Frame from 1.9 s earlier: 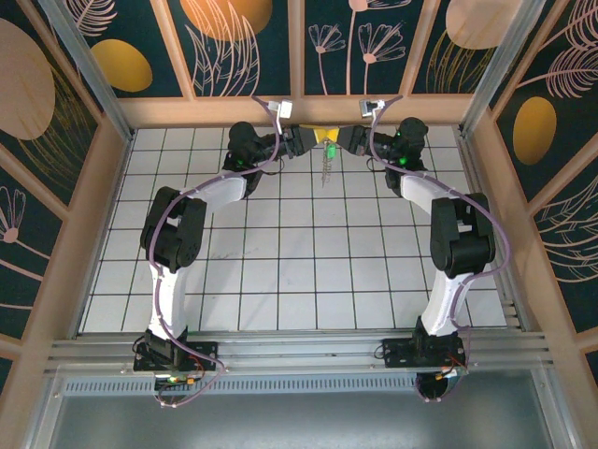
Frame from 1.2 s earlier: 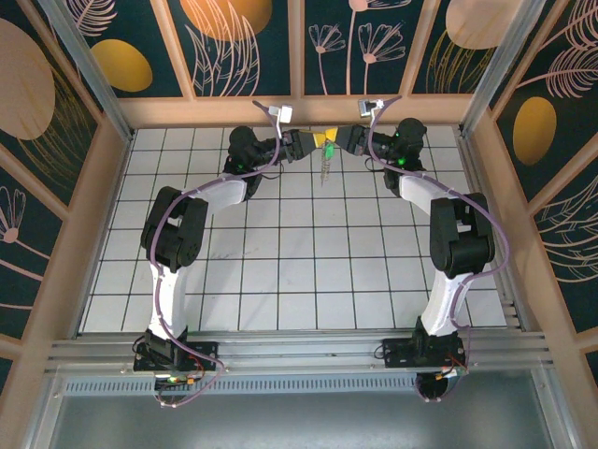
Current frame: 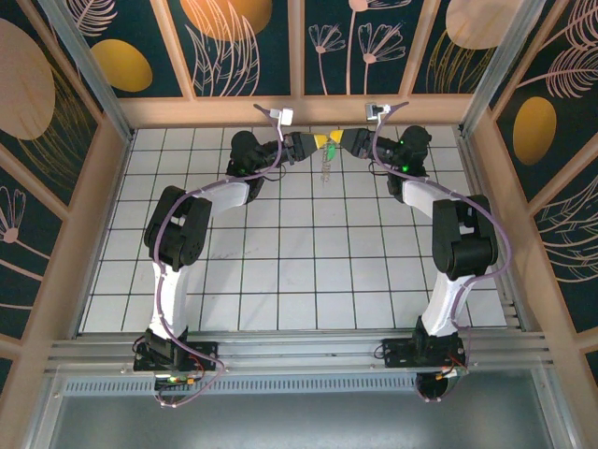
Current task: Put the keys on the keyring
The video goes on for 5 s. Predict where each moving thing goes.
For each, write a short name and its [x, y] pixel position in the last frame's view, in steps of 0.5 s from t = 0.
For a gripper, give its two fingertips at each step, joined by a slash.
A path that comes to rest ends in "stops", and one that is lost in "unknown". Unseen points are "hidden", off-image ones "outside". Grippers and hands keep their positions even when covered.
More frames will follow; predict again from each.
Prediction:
key with green tag: [331, 151] [331, 150] [330, 150] [328, 152] [328, 152] [329, 154] [328, 158] [330, 159] [330, 160] [328, 162] [326, 164]
robot's right gripper: [332, 133]/[332, 134] [332, 133]/[332, 134] [332, 134]/[332, 134] [330, 135]/[330, 135] [329, 135]/[329, 135] [344, 142]/[345, 142] [346, 159]/[349, 157] [336, 158]/[338, 156] [332, 159]/[332, 158] [330, 161]/[330, 160] [327, 164]/[327, 164]

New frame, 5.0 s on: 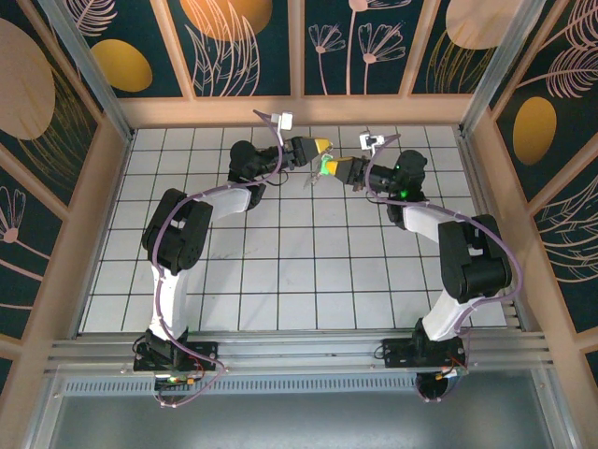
metal keyring holder with small rings: [317, 167] [307, 162] [318, 170] [323, 172] [321, 172] [320, 173] [322, 173] [322, 169] [326, 168] [329, 167] [331, 167]
robot's left gripper: [328, 143]/[328, 143] [322, 137]/[322, 137] [327, 142]/[327, 142] [325, 144]/[325, 144] [324, 144]/[324, 144] [324, 143]/[324, 143] [324, 143]/[324, 143] [323, 141]/[323, 141] [322, 139]/[322, 141] [317, 129]/[319, 132] [321, 129]/[323, 133]
robot's right gripper: [327, 164]/[327, 164] [319, 158]/[319, 158] [322, 174]/[323, 174] [345, 173]/[350, 172] [350, 151]/[354, 151] [338, 148]/[341, 148] [331, 144]/[333, 144] [328, 143]/[328, 142] [329, 141]/[329, 141] [338, 139]/[338, 139] [334, 143]/[334, 143]

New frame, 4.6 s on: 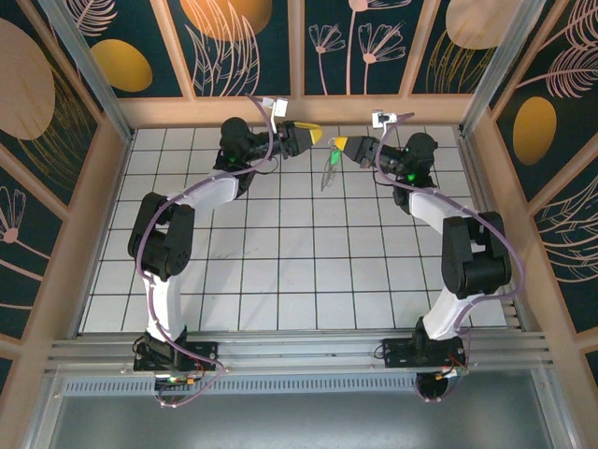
robot's left gripper: [319, 128]/[321, 132] [321, 130]/[323, 133] [324, 135]/[326, 137] [329, 138]/[329, 139] [330, 138]/[330, 138] [330, 137]/[330, 137] [330, 138]/[330, 138] stops
robot's right gripper: [337, 140]/[337, 140] [334, 142]/[334, 142] [334, 139]/[334, 139] [333, 138]/[333, 138] [333, 137]/[333, 137] [334, 136]/[334, 136] [348, 141]/[349, 141] [341, 144]/[342, 144] [339, 146]/[340, 144] [337, 151]/[339, 148] [337, 153]/[338, 149]

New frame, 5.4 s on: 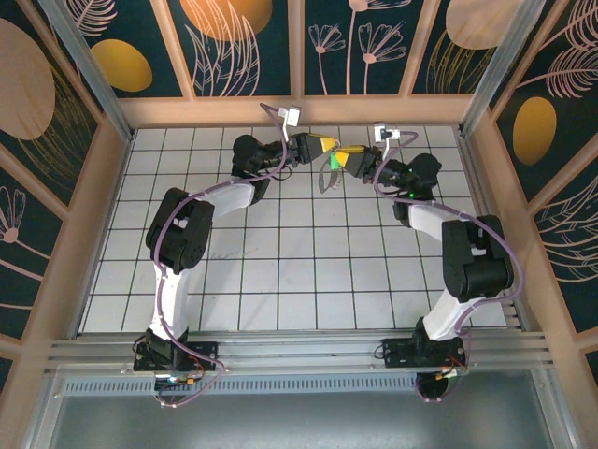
metal keyring holder with small rings: [330, 170] [327, 168] [322, 165] [321, 168] [317, 165] [313, 162] [311, 161] [312, 163] [312, 164] [318, 166] [324, 172]
key with green tag: [335, 160] [335, 165] [330, 165] [330, 167] [325, 166] [322, 165] [321, 165] [323, 166] [323, 166] [325, 167] [330, 166]
robot's right gripper: [338, 153]/[338, 151] [338, 157]/[338, 157] [332, 157]/[332, 157] [333, 160]/[333, 160] [327, 159]/[327, 159] [329, 160]/[329, 160] [324, 158]/[324, 158] [331, 162]/[331, 162] [326, 160]/[326, 160] [329, 160]/[329, 160] [336, 164]/[337, 163]

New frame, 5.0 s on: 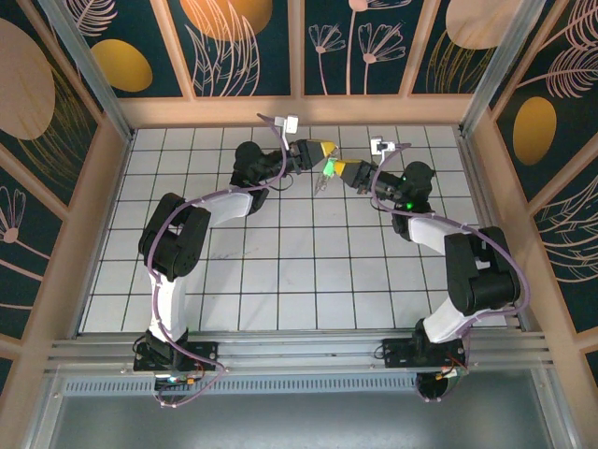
metal keyring holder with small rings: [324, 172] [326, 171] [329, 169] [327, 170] [329, 171] [329, 172] [327, 173] [327, 173] [326, 174] [325, 173] [344, 177]
key with green tag: [330, 166] [336, 160] [335, 159] [335, 159] [335, 160] [335, 160] [333, 161] [332, 162] [332, 162] [332, 162] [342, 171]
robot's left gripper: [333, 145]/[333, 145] [332, 141]/[332, 141] [331, 141]/[331, 141] [331, 140]/[331, 140] [332, 141]/[332, 141] [332, 141]/[332, 141] [332, 141]/[332, 141] [333, 141]/[333, 141] [332, 141]/[332, 141] [332, 140]/[332, 141] [316, 135]/[318, 137]
robot's right gripper: [336, 164]/[337, 163] [348, 165]/[350, 164] [355, 151]/[358, 151] [345, 140]/[347, 140] [340, 138]/[341, 137] [338, 137]/[340, 137] [339, 139]/[341, 139] [338, 143]/[340, 142] [336, 144]/[336, 144] [338, 145]/[338, 145] [346, 154]/[346, 154]

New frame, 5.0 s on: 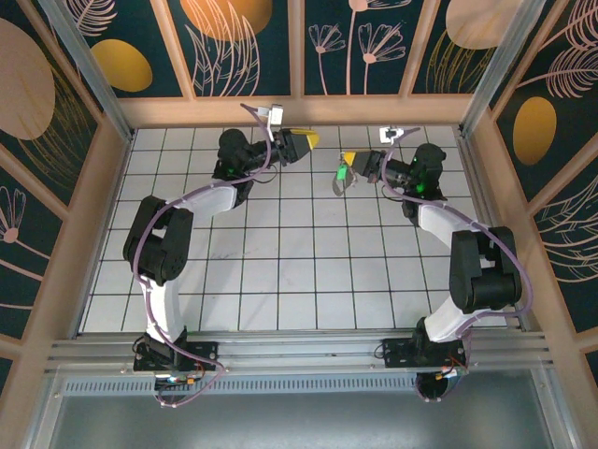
metal keyring holder with small rings: [344, 177] [333, 185] [324, 190] [322, 185] [325, 189] [323, 194] [324, 194] [321, 188] stops
key with green tag: [342, 171] [338, 176] [333, 180] [328, 180] stops
robot's left gripper: [316, 134]/[318, 137] [318, 150]/[321, 154] [319, 153]/[322, 157] [320, 159]/[322, 162] [321, 161]/[323, 163] [326, 163]/[326, 164] stops
robot's right gripper: [346, 154]/[346, 154] [340, 162]/[340, 162] [334, 164]/[334, 164] [327, 164]/[327, 164] [327, 165]/[327, 165] [327, 163]/[327, 163] [327, 163]/[328, 163] [328, 161]/[328, 161] [328, 161]/[328, 161] [327, 161]/[327, 161] [333, 158]/[334, 157]

